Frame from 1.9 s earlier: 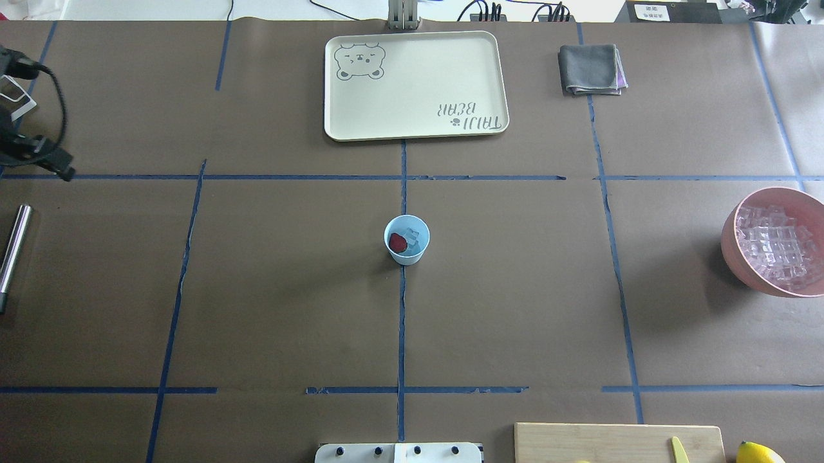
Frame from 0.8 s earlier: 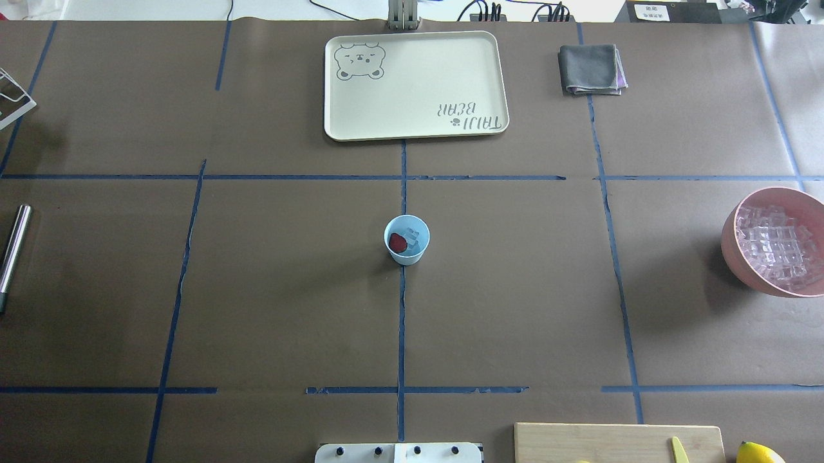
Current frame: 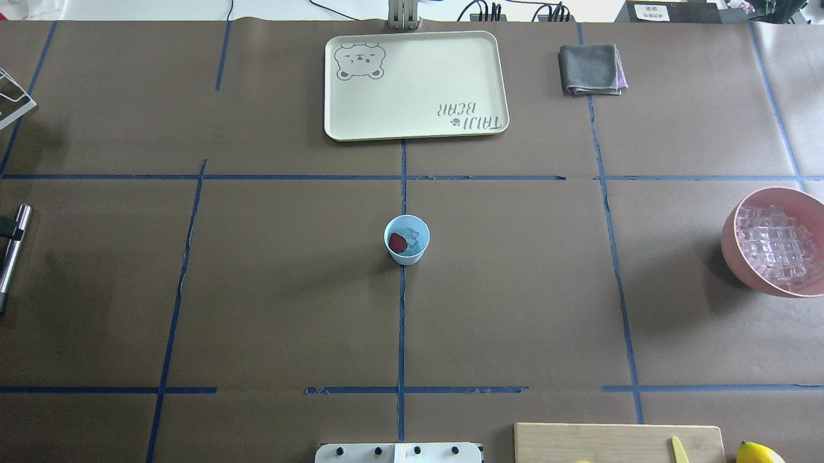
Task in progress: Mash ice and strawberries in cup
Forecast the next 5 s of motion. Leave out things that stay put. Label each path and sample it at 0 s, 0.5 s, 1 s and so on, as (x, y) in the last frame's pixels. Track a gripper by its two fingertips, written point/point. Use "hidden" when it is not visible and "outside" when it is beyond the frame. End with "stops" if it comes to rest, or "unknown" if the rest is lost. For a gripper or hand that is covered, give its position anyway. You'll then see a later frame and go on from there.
steel muddler with black tip: (12, 258) (12, 258) (16, 256) (24, 249) (76, 197) (167, 174) (274, 185) (375, 195) (405, 184) (413, 194) (412, 211)
robot's left gripper: outside/(27, 242) outside/(40, 251) (19, 247)/(40, 250) (38, 233)/(51, 235) (100, 173)/(110, 179) (203, 116)/(211, 124) (298, 139)/(305, 151) (386, 175)/(395, 190) (420, 160)/(429, 177) (424, 172)/(433, 188) (422, 190)/(431, 205)

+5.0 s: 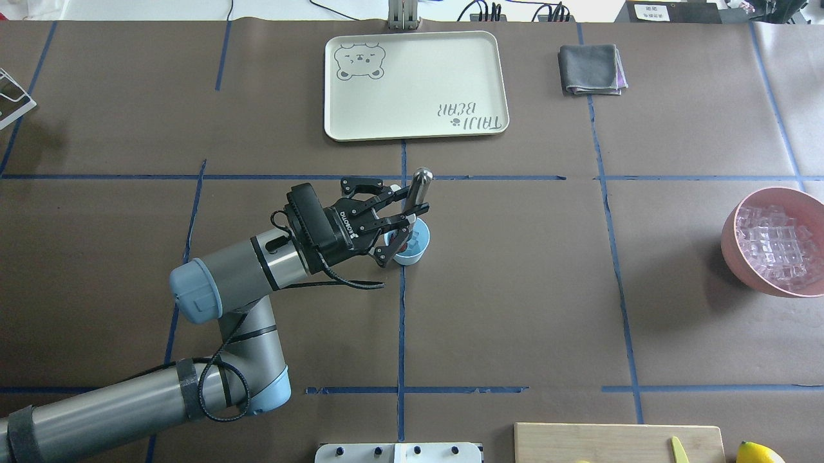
steel muddler with black tip: (412, 211) (414, 211) (416, 211) (425, 185) (413, 160) (365, 145) (238, 135) (107, 114) hidden hidden hidden
robot's left gripper: (422, 189)/(431, 204) (422, 210)/(431, 225) (426, 208)/(435, 223) (438, 157)/(449, 174) (433, 131)/(444, 150) (354, 124)/(366, 141) (250, 122)/(261, 136) (122, 93)/(135, 102) outside/(1, 120) outside outside

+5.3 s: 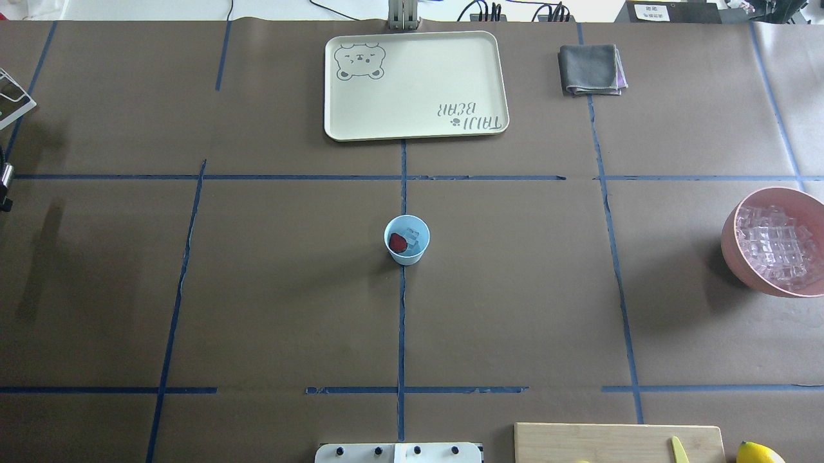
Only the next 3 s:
steel muddler with black tip: (0, 210) (9, 223) (18, 235) (22, 242) stops
robot's left gripper: outside/(13, 210) (14, 227)/(30, 228) (4, 224)/(45, 227) outside/(13, 212) outside outside outside

